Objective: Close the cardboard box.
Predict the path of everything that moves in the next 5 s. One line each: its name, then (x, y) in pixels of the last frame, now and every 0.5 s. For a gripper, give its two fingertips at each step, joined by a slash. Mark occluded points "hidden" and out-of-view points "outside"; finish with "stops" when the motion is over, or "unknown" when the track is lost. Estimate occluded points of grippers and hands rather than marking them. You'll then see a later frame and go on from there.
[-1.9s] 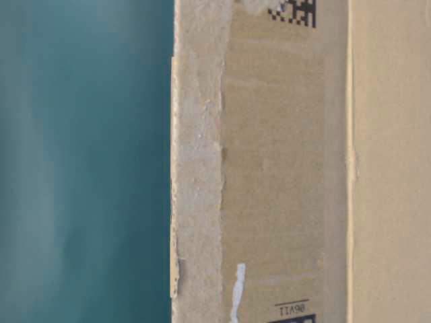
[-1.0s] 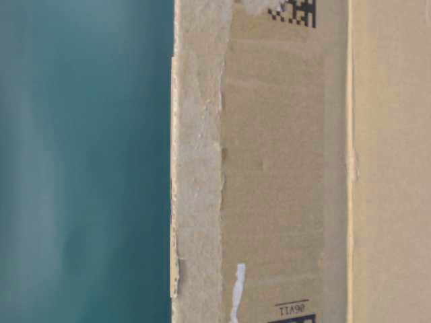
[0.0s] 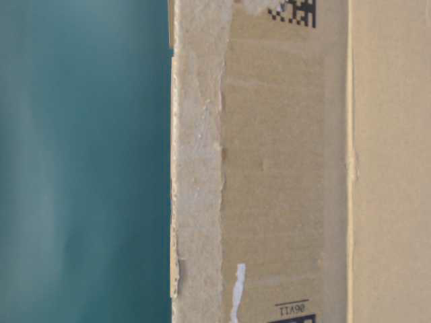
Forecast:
cardboard box: (317, 161) (317, 161) (317, 161) (317, 161) (317, 161) (317, 161) (317, 161) (317, 161) (317, 161) (315, 161) (327, 162)
left gripper: outside outside outside outside (255, 138)/(255, 138) (266, 134)/(266, 134) (274, 132)/(274, 132) (276, 133)/(275, 132) (277, 134)/(275, 133) stops
right gripper: outside outside outside outside outside outside (210, 66)/(213, 63) (207, 53)/(210, 50) (203, 30)/(206, 28) (194, 8)/(197, 6) (221, 23)/(227, 21)

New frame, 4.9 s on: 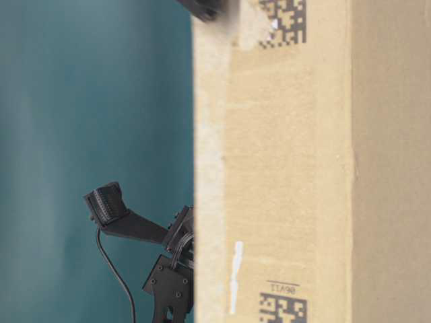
cardboard box: (325, 161) (343, 163) (336, 164) (335, 164) (335, 164) (333, 164) (332, 164) (343, 163) (354, 163) stops
left gripper: (278, 136)/(275, 133) (278, 136)/(275, 133) (220, 141)/(217, 138) (164, 165)/(166, 168) (205, 179)/(205, 181) (199, 176)/(199, 178) (198, 174)/(198, 176) (238, 190)/(237, 190) (277, 206)/(276, 204) (288, 209)/(286, 207) (285, 211)/(284, 209)
right gripper: (207, 19)/(212, 17) (300, 45)/(306, 43) (300, 47)/(306, 44) (300, 47)/(306, 44) (300, 47)/(306, 44) (300, 47)/(306, 44) (297, 49)/(303, 46) (294, 52)/(300, 49) (290, 56)/(296, 52) (285, 59)/(291, 56) (284, 63)/(290, 60)

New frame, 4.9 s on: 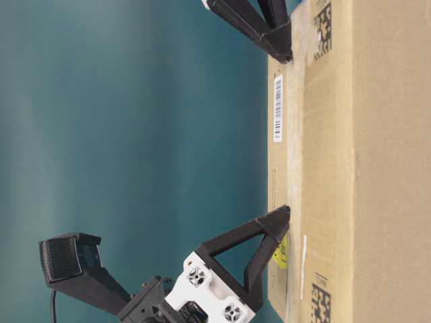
left gripper: (290, 209)/(288, 207) (262, 223)/(258, 220) (276, 263)/(271, 261) (288, 296)/(284, 295) stops
right gripper: (284, 63)/(290, 60) (285, 64)/(292, 61) (285, 64)/(292, 61) (285, 64)/(292, 61) (285, 64)/(292, 61) (285, 62)/(292, 59) (285, 58)/(292, 54) (284, 53)/(292, 50) stops

